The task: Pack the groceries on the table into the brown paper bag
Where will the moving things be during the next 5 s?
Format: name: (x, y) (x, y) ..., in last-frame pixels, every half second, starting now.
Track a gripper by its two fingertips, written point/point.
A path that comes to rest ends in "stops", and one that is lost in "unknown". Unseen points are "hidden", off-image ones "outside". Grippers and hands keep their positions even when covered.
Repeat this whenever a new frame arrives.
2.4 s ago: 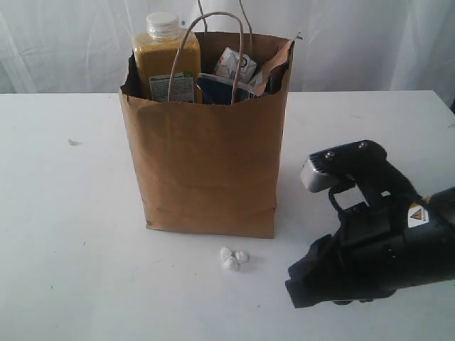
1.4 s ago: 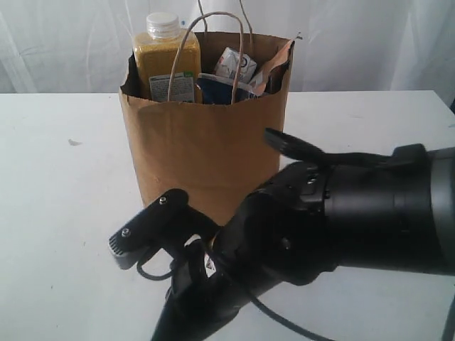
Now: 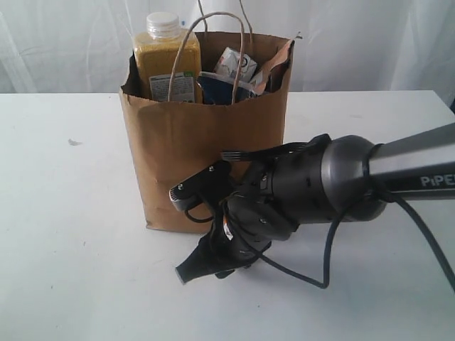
robot's right gripper: (213, 263)/(236, 248) (201, 256)/(223, 241) (214, 258)/(223, 252) (201, 245)/(209, 241) (130, 339)/(139, 332) (23, 3)/outside (119, 17)/(127, 16) (115, 62)/(129, 59) (150, 46)/(161, 43) (215, 155)/(215, 155) (335, 279)/(336, 279)

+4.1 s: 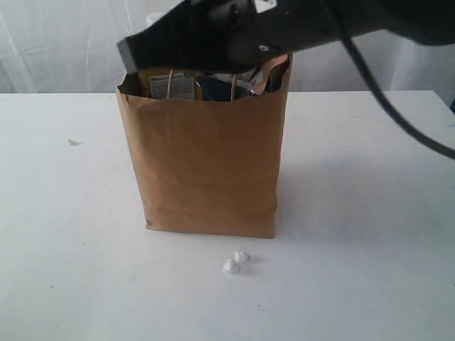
robot's right gripper: (177, 56)/(180, 56) (218, 185)/(218, 185) (345, 306)/(345, 306) (218, 257)/(224, 254) (205, 265)/(222, 251) (228, 271)/(234, 267) (202, 320)/(206, 316) (78, 201)/(83, 197) (120, 24)/(125, 24) (124, 75)/(128, 74) (128, 78)/(131, 77)

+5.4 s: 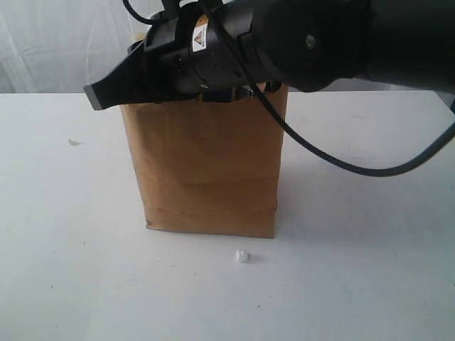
robot's right gripper: (127, 80)/(138, 74) (144, 73)/(151, 70) (213, 60)/(213, 60) (266, 195)/(266, 195) (291, 296)/(291, 296) (269, 286)/(280, 279) (231, 296)/(271, 277) (197, 281)/(231, 266) (223, 251)/(255, 245) (223, 249)/(243, 246) (237, 262)/(245, 260)

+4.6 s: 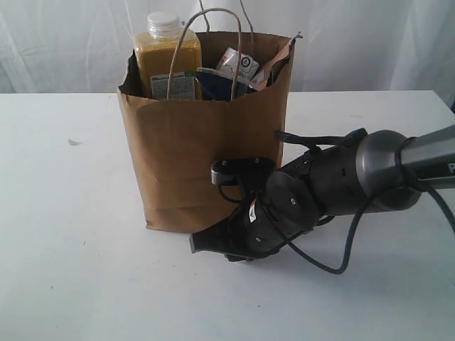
robot's right gripper: (225, 251)/(243, 247) (237, 261)/(244, 259) (197, 286)/(202, 284) outside (158, 114)/(166, 112) outside (141, 70)/(146, 68) (145, 81)/(157, 74) (146, 72)/(162, 64) outside outside

